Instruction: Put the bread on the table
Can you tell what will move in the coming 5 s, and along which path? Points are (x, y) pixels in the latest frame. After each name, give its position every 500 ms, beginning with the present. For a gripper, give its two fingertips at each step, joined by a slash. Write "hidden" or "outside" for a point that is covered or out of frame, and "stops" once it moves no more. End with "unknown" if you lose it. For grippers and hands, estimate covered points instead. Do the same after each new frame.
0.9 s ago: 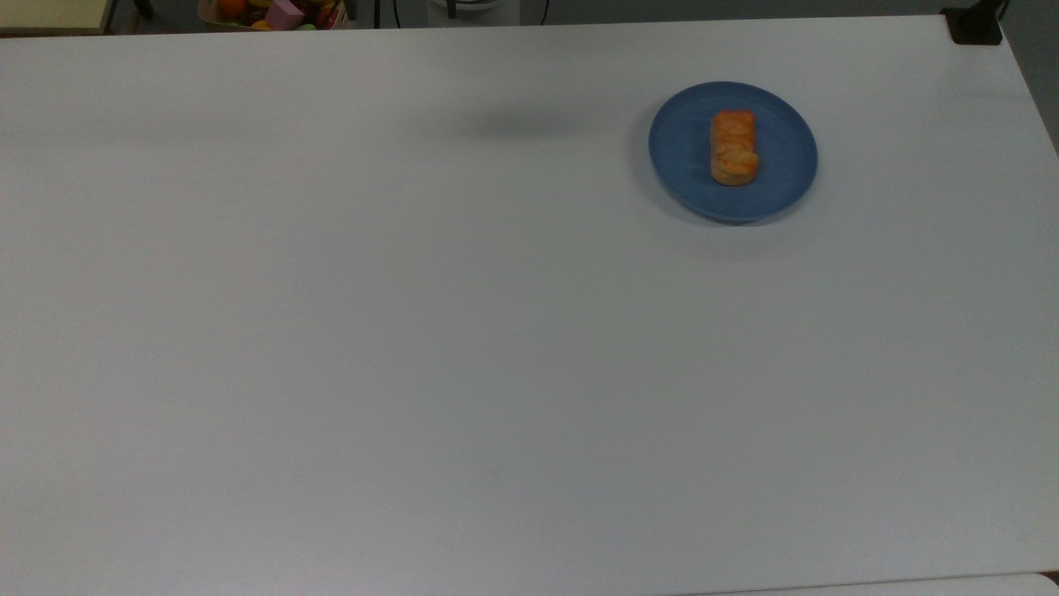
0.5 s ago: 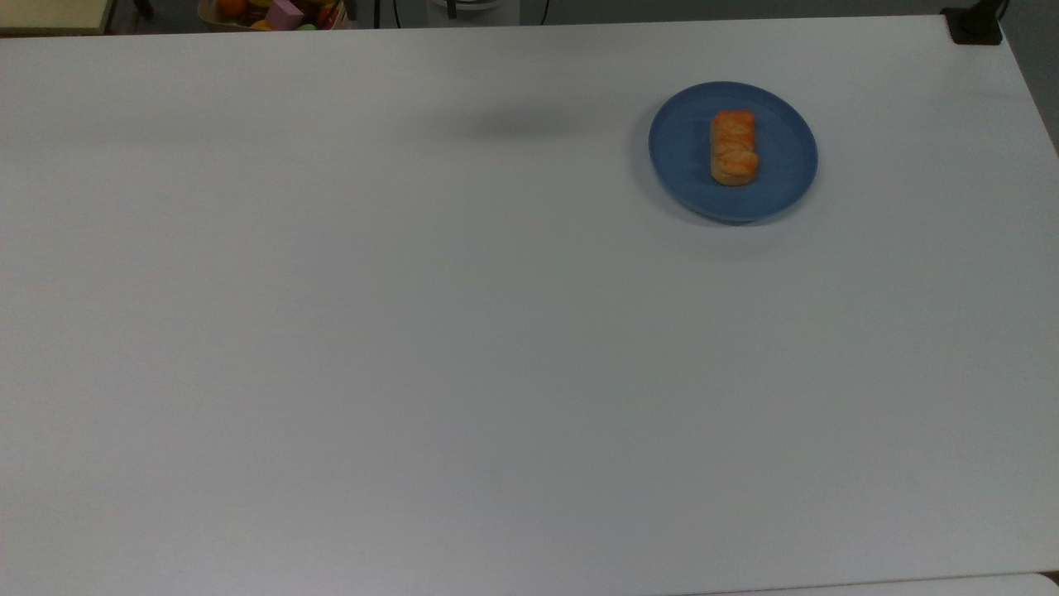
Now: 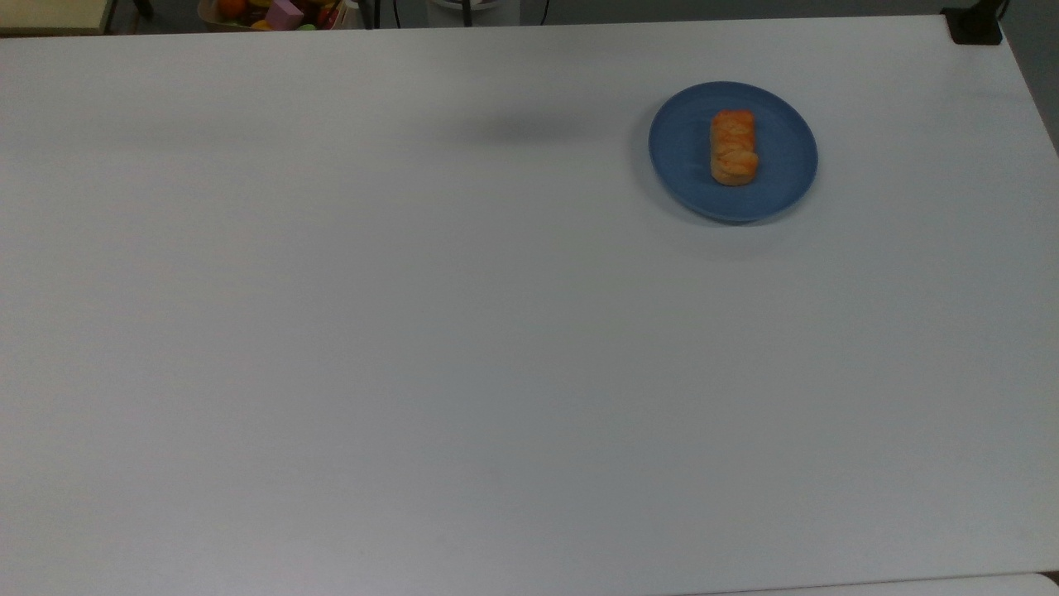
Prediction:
golden bread pastry: (735, 147) (735, 147) (735, 147) (735, 147) (735, 147) (735, 147) (735, 147) (736, 147) (735, 136) (738, 115) (723, 115)
black two-finger gripper: (369, 28)/(468, 26) (522, 25)/(619, 21) (669, 28)/(756, 25) (703, 68)/(785, 67) (711, 108)/(786, 112) (704, 133)/(774, 140) (704, 148)/(762, 154) (717, 148)/(752, 152) (718, 139)/(750, 138) (722, 121)/(756, 115) (706, 124)/(743, 113)

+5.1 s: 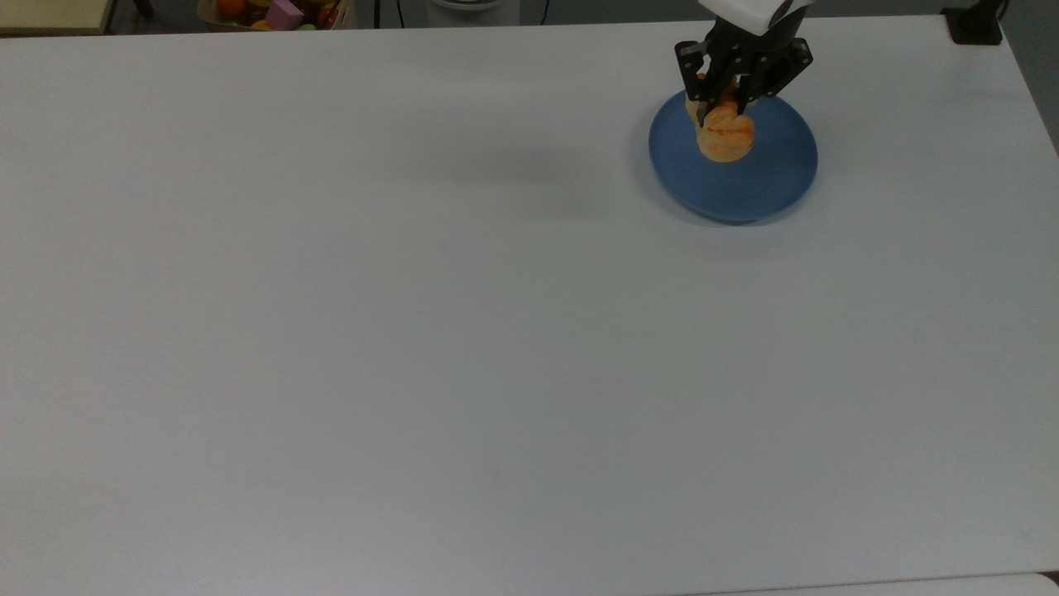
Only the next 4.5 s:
golden bread pastry: (720, 116) (711, 178) (733, 270) (743, 313) (748, 326) (748, 337) stops
black two-finger gripper: (702, 126)/(740, 114) (690, 190)/(730, 175) (711, 283)/(750, 267) (721, 327)/(760, 310) (725, 340)/(767, 322) (720, 345)/(777, 327) (701, 331)/(783, 314) (681, 301)/(771, 286) (525, 176)/(623, 172) (397, 31)/(499, 28)

